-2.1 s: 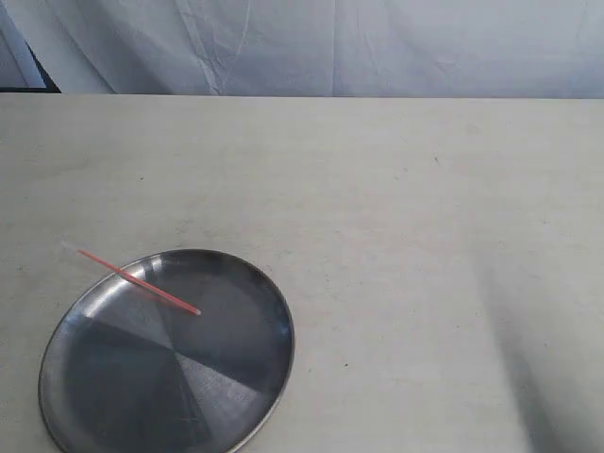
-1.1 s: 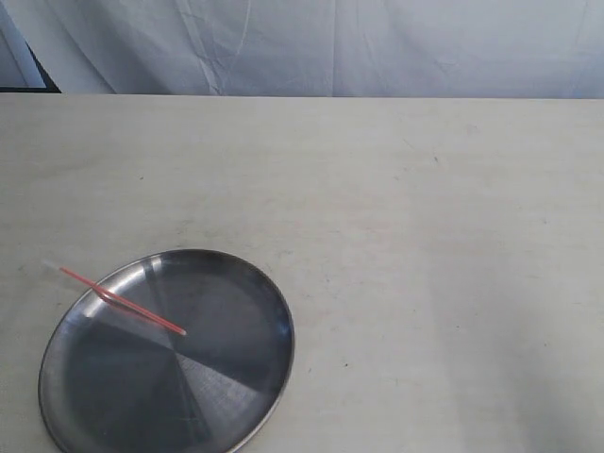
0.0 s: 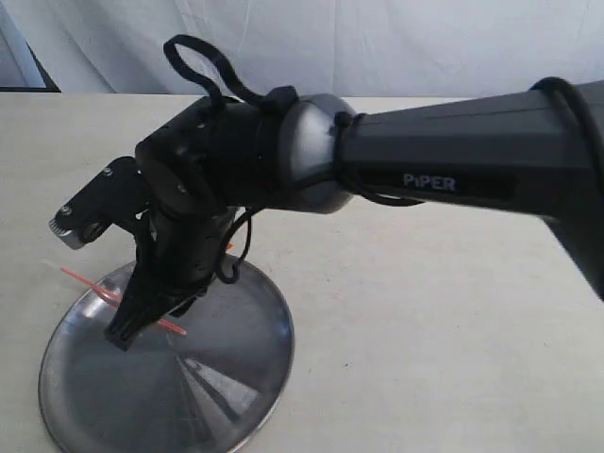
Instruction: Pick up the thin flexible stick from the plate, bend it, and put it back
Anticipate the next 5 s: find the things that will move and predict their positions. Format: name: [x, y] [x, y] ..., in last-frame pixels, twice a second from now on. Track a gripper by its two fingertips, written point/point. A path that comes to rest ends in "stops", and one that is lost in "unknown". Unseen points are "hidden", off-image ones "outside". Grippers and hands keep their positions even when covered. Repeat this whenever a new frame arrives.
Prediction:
thin orange flexible stick: [116, 297] [116, 297] [113, 281] [108, 261] [125, 252] [165, 258] [196, 264] [213, 253] [216, 219] [160, 222] [119, 216]
robot's left gripper: outside outside outside outside outside outside outside [92, 170]/[92, 170] [120, 163]/[120, 163] [149, 166]/[145, 141] [178, 141]/[178, 140]
robot's right gripper: [164, 305]/[183, 280] [119, 328]/[156, 288] [148, 325]/[153, 320] [143, 295]/[146, 291] [145, 264]/[149, 260] [208, 302]/[212, 297] [266, 352]/[270, 347] [247, 327]/[252, 323] [242, 291]/[247, 288] [202, 311]/[208, 308] [165, 320]/[171, 316]

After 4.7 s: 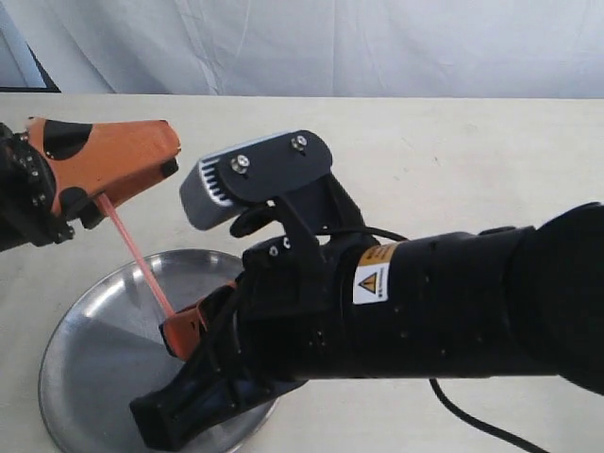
thin orange flexible stick: [125, 235] [115, 204] [136, 221] [160, 232] [177, 239] [180, 245] [192, 232] [196, 219] [192, 214] [205, 232] [205, 187]
robot's left gripper: [182, 159]/[178, 139] [175, 131]/[175, 130] [180, 135]/[180, 134] [244, 190]/[244, 189] [264, 138]/[264, 138] [260, 212]/[261, 212] [253, 164]/[254, 164] [266, 137]/[267, 136] [260, 180]/[261, 180] [276, 199]/[277, 200] [279, 152]/[280, 152]
robot's right gripper: [166, 336]/[172, 332] [167, 312]/[173, 308] [160, 339]/[186, 319] [187, 374]/[190, 372] [191, 365]/[193, 363] [238, 274]/[239, 272] [199, 330]/[201, 328] [270, 303]/[272, 301] [214, 336]/[216, 334] [249, 301]/[251, 299] [217, 345]/[219, 343]

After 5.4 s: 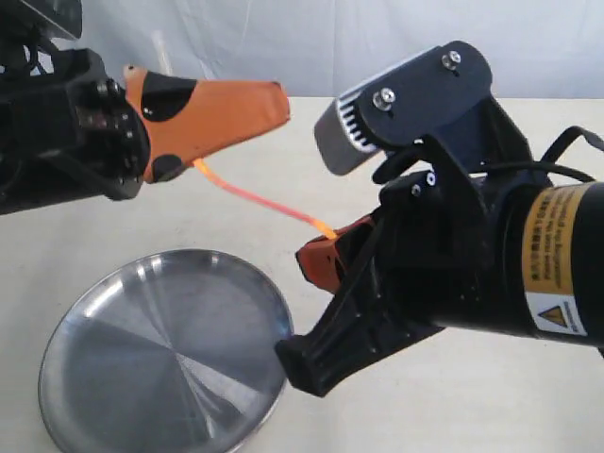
thin orange flexible stick: [225, 168] [238, 193] [252, 192] [266, 173] [271, 173] [266, 190] [243, 222] [181, 294] [145, 340] [156, 349] [166, 358]
robot's left gripper: [289, 100]/[289, 99] [306, 152]/[308, 152] [339, 181]/[340, 182] [361, 87]/[363, 88] [330, 94]/[340, 101] [208, 5]/[262, 38] outside outside/[30, 41] outside/[29, 46] stops
robot's right gripper: [303, 257]/[305, 255] [232, 273]/[234, 271] [252, 245]/[254, 243] [307, 277]/[309, 275] [303, 298]/[305, 297] [317, 293]/[318, 291] [290, 311]/[291, 310] [201, 390]/[202, 388] [195, 393]/[196, 391] [189, 304]/[190, 303] [243, 208]/[243, 208]

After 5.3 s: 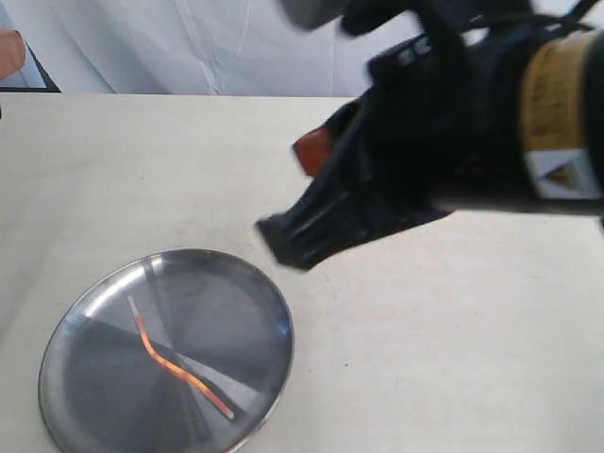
robot's left gripper: outside/[26, 46] outside/[26, 46] outside/[26, 46] outside/[26, 46] outside/[31, 36] outside outside outside outside stops
robot's right gripper: [316, 144]/[316, 144] outside outside outside stops

